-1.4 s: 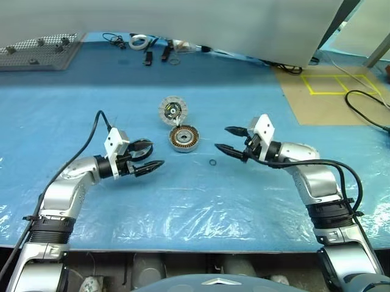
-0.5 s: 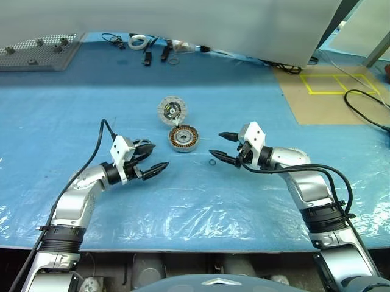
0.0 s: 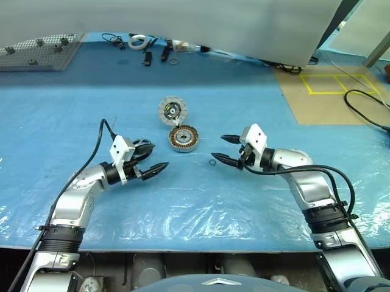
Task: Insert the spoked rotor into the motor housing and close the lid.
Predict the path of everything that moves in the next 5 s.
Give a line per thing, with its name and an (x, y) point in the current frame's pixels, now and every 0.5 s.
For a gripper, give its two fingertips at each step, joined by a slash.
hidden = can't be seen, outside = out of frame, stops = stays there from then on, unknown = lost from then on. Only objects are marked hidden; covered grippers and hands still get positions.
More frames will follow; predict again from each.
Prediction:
motor housing with copper coils: (183, 138) (183, 138) (183, 138) (182, 138) (183, 138) (182, 138) (181, 137) (181, 137) (182, 138) (182, 142) (182, 156)
round grey lid with circuit board: (172, 111) (172, 111) (172, 111) (171, 111) (172, 111) (171, 110) (171, 109) (171, 109) (170, 110) (169, 114) (167, 127)
left gripper: (155, 145)/(169, 162) (155, 146)/(168, 164) (154, 147)/(168, 165) (154, 148)/(168, 166) (157, 148)/(170, 166) (158, 152)/(171, 169) (156, 155)/(170, 172) (153, 155)/(167, 173) (155, 155)/(169, 174) (156, 156)/(171, 174) (159, 155)/(173, 175)
right gripper: (220, 137)/(211, 153) (218, 139)/(209, 155) (216, 141)/(208, 157) (212, 140)/(204, 157) (190, 116)/(186, 136) (183, 128)/(182, 147) (180, 134)/(183, 152) (180, 135)/(182, 154) (183, 139)/(185, 151) (183, 142)/(186, 154) (184, 154)/(188, 168)

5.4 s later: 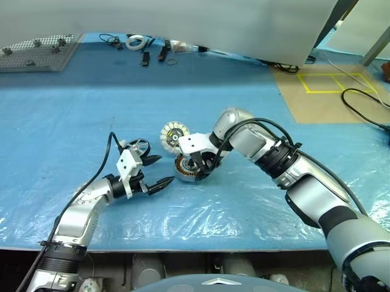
motor housing with copper coils: (190, 167) (184, 167) (181, 168) stops
left gripper: (162, 156)/(175, 177) (164, 158)/(177, 178) (164, 158)/(176, 178) (163, 158)/(176, 179) (164, 158)/(177, 178) (166, 158)/(178, 178) (161, 162)/(171, 184) (161, 160)/(171, 183) (159, 162)/(170, 185) (156, 164)/(168, 186) (149, 172)/(162, 193)
right gripper: (192, 164)/(196, 179) (183, 165)/(185, 181) (178, 167)/(182, 185) (173, 169)/(179, 189) (171, 167)/(177, 188) (184, 155)/(185, 174) (214, 130)/(207, 151) (217, 143)/(205, 161) (217, 152)/(204, 169) (214, 152)/(202, 169) (212, 151)/(200, 168)

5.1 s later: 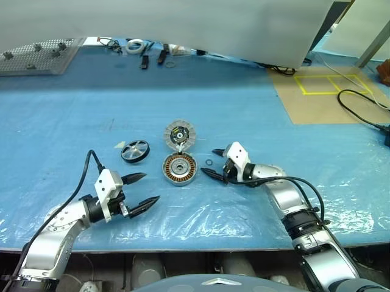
small black ring: (209, 162) (210, 162) (212, 160) (213, 159) (214, 158) (215, 158) (204, 156) (194, 159) (181, 165) (177, 169) (178, 169)
left gripper: (147, 174)/(160, 196) (152, 174)/(165, 195) (155, 173)/(169, 195) (155, 170)/(169, 193) (155, 172)/(169, 194) (155, 173)/(169, 195) stops
right gripper: (211, 150)/(200, 168) (208, 154)/(202, 163) (208, 155)/(205, 160) (210, 155)/(207, 160) (210, 154)/(207, 160) (211, 153)/(208, 160) (200, 152)/(198, 159) (190, 154)/(188, 162) (177, 160)/(176, 169) (173, 164)/(172, 173) (174, 163)/(172, 173)

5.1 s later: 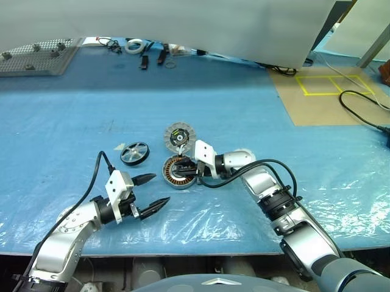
left gripper: (157, 175)/(171, 197) (157, 174)/(171, 196) (158, 173)/(171, 195) (158, 173)/(171, 196) (158, 173)/(171, 196) (159, 172)/(172, 195) (159, 172)/(172, 193) (160, 171)/(173, 193) (158, 170)/(172, 193) (145, 158)/(158, 177) (135, 154)/(149, 171)
right gripper: (174, 163)/(172, 173) (174, 157)/(171, 177) (176, 147)/(175, 166) (177, 163)/(176, 167) (177, 166)/(177, 169) (177, 166)/(177, 169) (178, 166)/(178, 169) (177, 166)/(177, 170) (183, 147)/(183, 151) (217, 154)/(214, 160) (225, 149)/(215, 168)

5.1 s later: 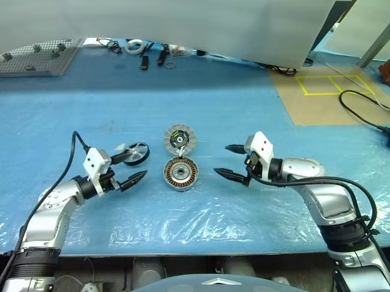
round grey lid with circuit board: (180, 139) (181, 139) (184, 139) (186, 139) stops
spoked rotor: (135, 153) (136, 153) (139, 153) (141, 151) (141, 151) (144, 152) (144, 156) (145, 156) (146, 158) (149, 156) (154, 154)
left gripper: (133, 153)/(147, 171) (118, 138)/(132, 156) (132, 120)/(135, 134) (136, 140)/(136, 150) (141, 143)/(140, 153) (145, 143)/(144, 154) (144, 148)/(144, 160) (147, 147)/(146, 160) (148, 150)/(147, 162) (150, 149)/(149, 160) (154, 147)/(153, 158)
right gripper: (225, 147)/(213, 169) (223, 145)/(211, 167) (222, 150)/(210, 170) (224, 158)/(210, 178) (226, 163)/(212, 182) (228, 164)/(214, 184) (229, 164)/(214, 184) (227, 166)/(214, 186) (227, 166)/(214, 186) (226, 163)/(213, 184) (225, 160)/(212, 180)

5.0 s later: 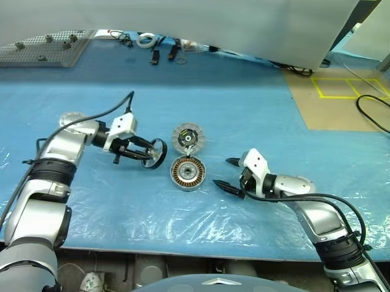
spoked rotor: (154, 154) (172, 155) (183, 155) (184, 161) (184, 166) (184, 167) (183, 166) (184, 167) (186, 172) stops
left gripper: (154, 147)/(153, 158) (170, 147)/(168, 161) (184, 148)/(180, 159) (185, 155)/(181, 166) (186, 159)/(181, 171) (185, 161)/(181, 173) (185, 160)/(181, 172) (184, 158)/(180, 171) (187, 154)/(179, 173) (180, 148)/(178, 168) (155, 153)/(159, 172)
right gripper: (225, 160)/(212, 180) (230, 151)/(219, 173) (234, 155)/(222, 176) (235, 157)/(222, 177) (235, 157)/(222, 177) (235, 157)/(222, 177) (235, 157)/(222, 178) (235, 157)/(221, 178) (234, 156)/(221, 177) (231, 150)/(218, 172) (221, 132)/(211, 157)

